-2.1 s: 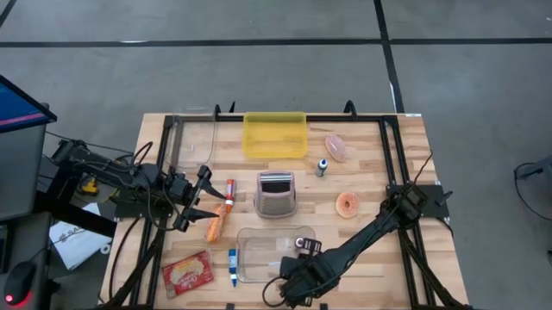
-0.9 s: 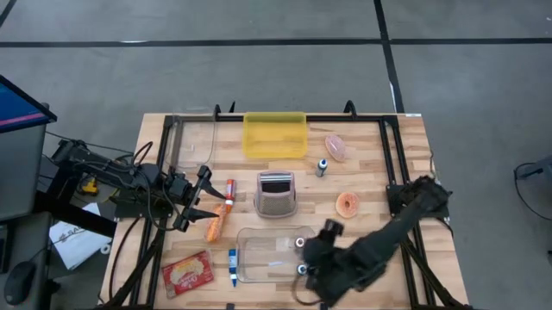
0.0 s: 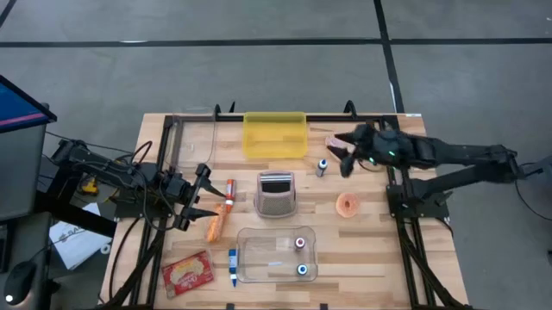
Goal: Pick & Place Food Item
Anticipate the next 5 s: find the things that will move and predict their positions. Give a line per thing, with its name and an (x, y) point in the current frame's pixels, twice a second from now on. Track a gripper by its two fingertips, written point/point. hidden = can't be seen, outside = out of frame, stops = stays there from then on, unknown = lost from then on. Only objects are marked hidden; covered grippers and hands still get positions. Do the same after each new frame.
blue and white glue stick: (322, 168) (322, 168) (322, 168) hidden hidden hidden hidden (317, 232) hidden hidden hidden
robot's right gripper: (326, 146)/(333, 136) (319, 141)/(325, 136) (321, 157)/(327, 150) (319, 166)/(327, 158) (318, 167)/(325, 159) (319, 165)/(322, 161) (328, 178)/(331, 174) (319, 232)/(320, 226) (290, 261)/(291, 254) (291, 262)/(291, 256) (294, 260)/(295, 254)

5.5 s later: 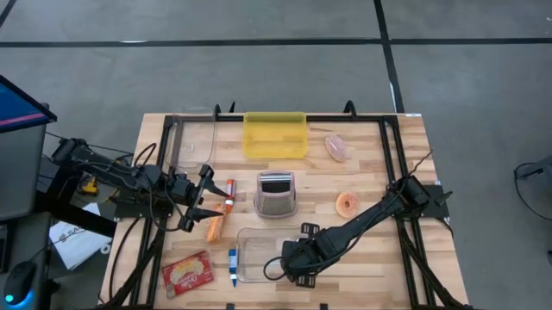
robot's left gripper: (229, 197)/(224, 213) (229, 197)/(224, 213) (229, 197)/(224, 213) (229, 217)/(221, 231) (225, 256)/(213, 270) (221, 264)/(217, 280) (223, 279)/(219, 295) (234, 291)/(229, 304) (243, 285)/(239, 298) (239, 281)/(236, 294) (229, 281)/(227, 294)
robot's right gripper: (300, 259)/(301, 252) (302, 259)/(303, 246) (301, 257)/(303, 245) (301, 270)/(303, 257) (308, 279)/(310, 266) (308, 278)/(310, 264) (310, 280)/(312, 267) (311, 281)/(314, 267) stops

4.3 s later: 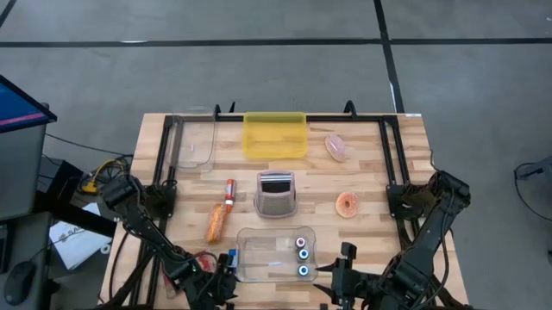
robot's left gripper: (240, 282)/(237, 295) (234, 280)/(231, 293) (223, 271)/(221, 285) (214, 265)/(217, 276) (218, 270)/(220, 281) (219, 271)/(222, 282) (223, 274)/(225, 285) (225, 271)/(229, 281) (224, 280)/(222, 292) (235, 281)/(226, 291) (238, 272)/(230, 276)

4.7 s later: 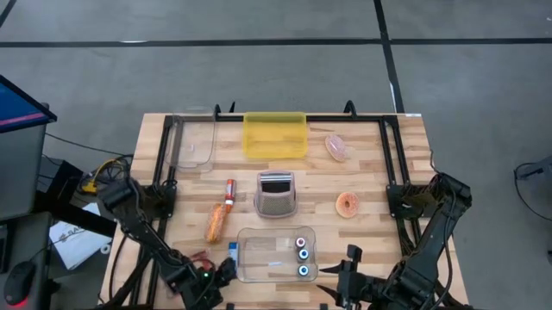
blue and white glue stick: (233, 259) (233, 259) (233, 259) (234, 265) (235, 271) (244, 263) (262, 241) stops
robot's left gripper: (238, 277)/(229, 282) (238, 270)/(232, 273) (239, 271)/(235, 273) (234, 279)/(231, 282) (230, 286)/(228, 292) (250, 271)/(248, 279) (265, 239)/(264, 247) (272, 229)/(272, 236) (267, 230)/(266, 237) (265, 234)/(264, 241) (260, 235)/(259, 242)

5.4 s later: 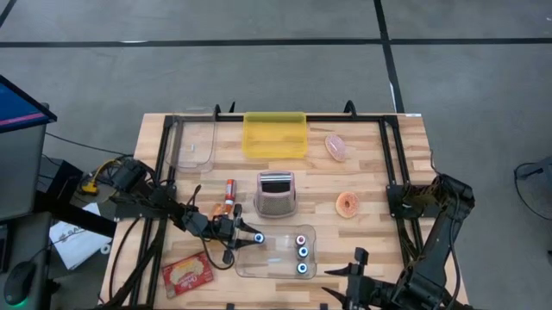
blue and white glue stick: (260, 239) (260, 239) (282, 239) stops
robot's left gripper: (260, 236)/(259, 244) (260, 236)/(258, 244) (260, 236)/(257, 247) (251, 241)/(248, 251) (233, 202)/(234, 212) (231, 184)/(230, 194) (231, 177)/(222, 185) (236, 189)/(222, 193) (232, 191)/(219, 196) (237, 194)/(226, 198) (241, 188)/(235, 193)

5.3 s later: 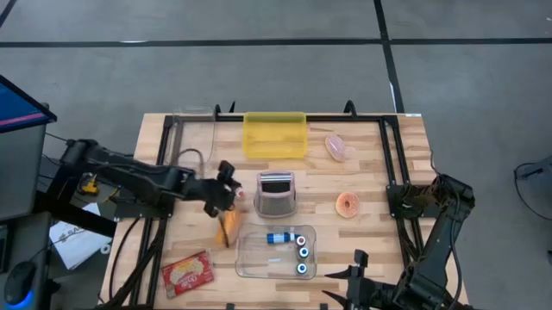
red and white glue stick: (239, 196) (251, 214) (263, 232) (275, 250) (272, 249) (269, 248) stops
robot's left gripper: (240, 185)/(237, 192) (254, 228)/(251, 237) (278, 245)/(275, 255) (279, 245)/(276, 257) (276, 242)/(272, 259) (234, 249)/(228, 265) (203, 253)/(200, 266) (201, 247)/(200, 261) (200, 238)/(201, 251) stops

